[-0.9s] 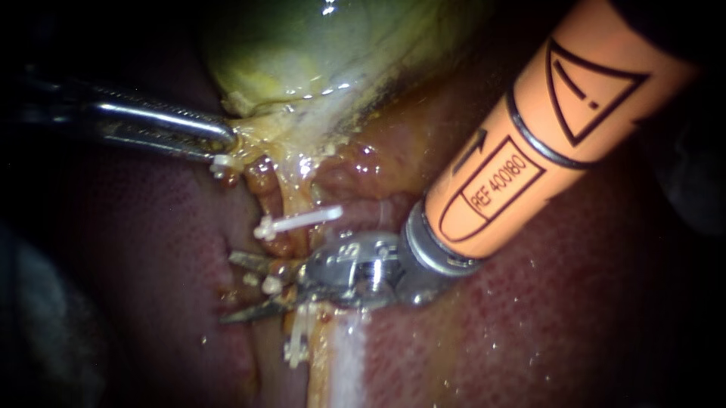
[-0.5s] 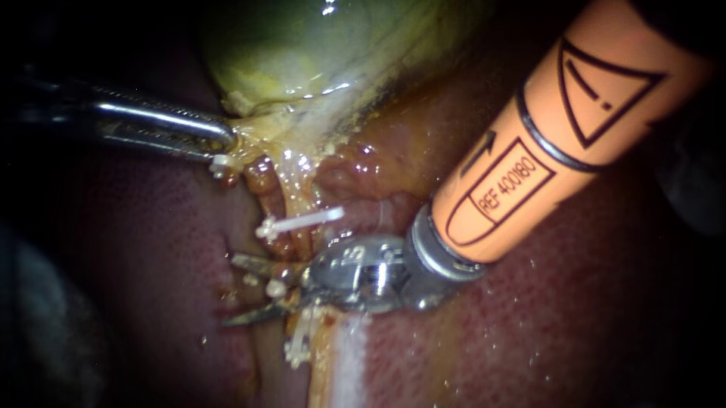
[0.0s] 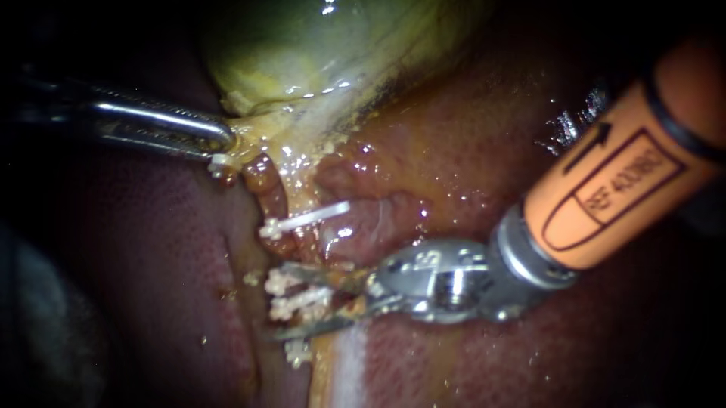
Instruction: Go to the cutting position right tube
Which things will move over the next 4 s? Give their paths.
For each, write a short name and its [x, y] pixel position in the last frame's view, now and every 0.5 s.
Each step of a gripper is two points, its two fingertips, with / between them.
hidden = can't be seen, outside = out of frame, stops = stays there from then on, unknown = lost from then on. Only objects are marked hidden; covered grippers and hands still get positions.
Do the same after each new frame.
tissue tube with three white clips: [310, 252] [310, 252] [310, 252] [310, 252] [304, 252] [290, 245] [285, 246] [284, 250] [282, 252]
right gripper: [282, 266]/[273, 337] [334, 247]/[329, 320] [326, 240]/[311, 308] [318, 233]/[294, 297] [283, 233]/[262, 290] [230, 219]/[220, 274] [212, 221]/[205, 278] [204, 227]/[198, 288] [198, 231]/[194, 294]

